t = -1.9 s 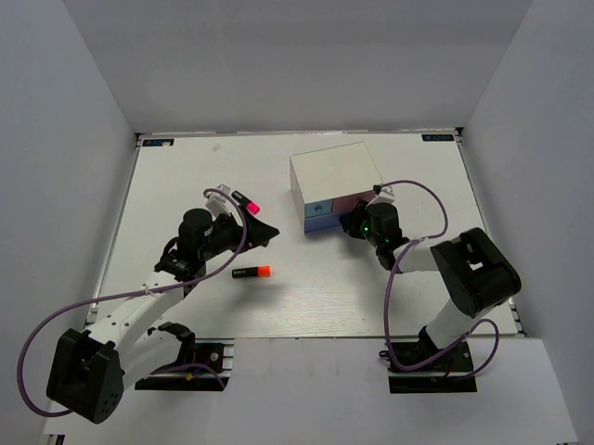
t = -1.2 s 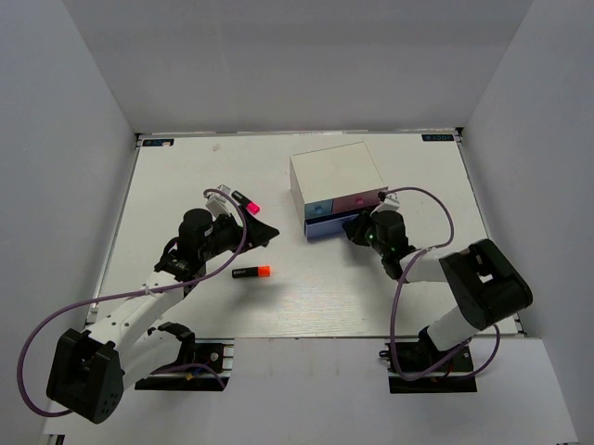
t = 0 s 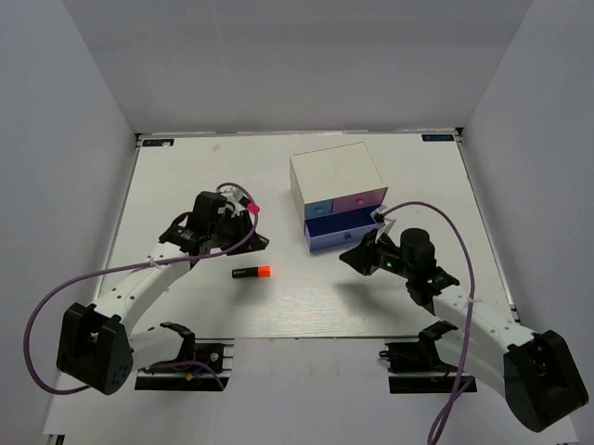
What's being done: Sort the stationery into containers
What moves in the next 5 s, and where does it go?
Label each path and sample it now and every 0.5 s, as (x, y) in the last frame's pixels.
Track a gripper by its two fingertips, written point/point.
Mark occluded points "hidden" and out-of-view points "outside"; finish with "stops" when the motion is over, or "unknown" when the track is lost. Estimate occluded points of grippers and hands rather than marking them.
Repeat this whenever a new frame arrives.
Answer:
black highlighter with orange cap: (251, 272) (251, 272) (251, 272) (259, 260) (281, 227) (317, 211) (335, 215) hidden hidden hidden hidden
robot's left gripper: (254, 247)/(264, 246) (256, 265)/(270, 275) (253, 267)/(265, 284) (254, 265)/(259, 271) (284, 230)/(290, 236) (325, 205)/(330, 212) (341, 206)/(347, 214) (341, 203)/(348, 210) (248, 207)/(269, 191) (241, 226)/(253, 205) (242, 236)/(254, 220)
robot's right gripper: (340, 255)/(341, 254) (334, 256)/(341, 234) (341, 246)/(351, 224) (345, 243)/(356, 221) (363, 223)/(364, 223) (379, 215)/(379, 215) (382, 220)/(382, 220) (382, 222)/(382, 222) (371, 234)/(390, 221) (372, 233)/(392, 219) (373, 240)/(392, 226)

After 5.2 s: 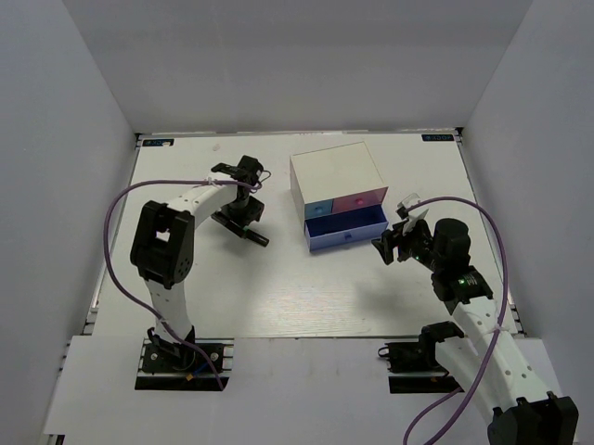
black highlighter with green cap: (252, 236) (252, 236) (251, 237) (256, 227) (282, 207) (314, 202) (335, 209) hidden (322, 221) stops
robot's left gripper: (243, 237)/(255, 221) (244, 241)/(254, 229) (243, 245)/(253, 232) (246, 239)/(252, 233) (279, 199)/(286, 198) (321, 189)/(326, 194) (335, 208)/(340, 214) (333, 207)/(342, 217) (283, 175)/(290, 173) (241, 185)/(259, 169) (236, 206)/(253, 193)
robot's right gripper: (373, 239)/(392, 226) (372, 239)/(392, 226) (372, 239)/(392, 226) (372, 239)/(392, 226) (371, 239)/(391, 226) (371, 238)/(391, 225) (373, 236)/(393, 223) (374, 235)/(395, 223) (382, 232)/(383, 231) (378, 235)/(387, 229) (378, 236)/(387, 230)

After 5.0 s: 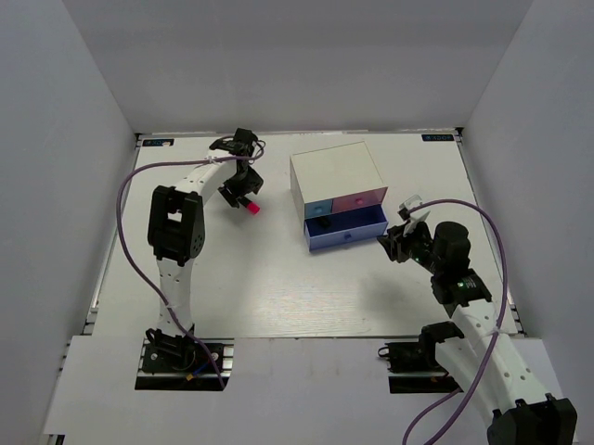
black highlighter with pink cap: (246, 202) (245, 202) (252, 202) (290, 186) (322, 189) (339, 209) (334, 220) (334, 226) (334, 226) (334, 226) hidden
wide blue drawer: (341, 216) (341, 216) (341, 216) (341, 216) (341, 216) (341, 216) (340, 216) (340, 216) (339, 215) (337, 209) (334, 198)
robot's left gripper: (236, 206)/(253, 193) (239, 211)/(252, 202) (243, 213)/(250, 209) (287, 179)/(293, 181) (331, 192)/(336, 198) (331, 209)/(337, 215) (326, 211)/(335, 221) (339, 204)/(339, 204) (262, 237)/(289, 241) (242, 251)/(268, 247) (245, 251)/(271, 247)
robot's right gripper: (378, 236)/(387, 230) (378, 235)/(387, 229) (377, 236)/(389, 228) (381, 233)/(382, 232) (381, 233)/(381, 233) (382, 232)/(382, 232) (383, 232)/(383, 232) (370, 248)/(370, 248) (357, 248)/(357, 248) (349, 236)/(349, 236) (344, 220)/(344, 220)

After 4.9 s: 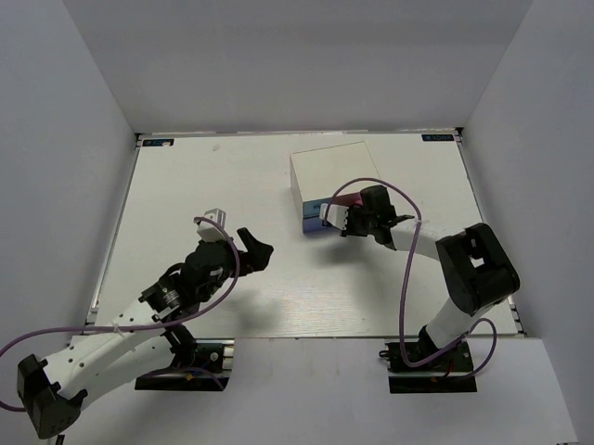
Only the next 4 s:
robot's right gripper: (345, 221)/(345, 221) (343, 223)/(344, 221) (361, 189)/(367, 183) (368, 151)/(387, 148) (376, 169)/(387, 171) (374, 174)/(384, 175) (372, 181)/(378, 182) (365, 195)/(371, 195) (376, 209)/(400, 208)

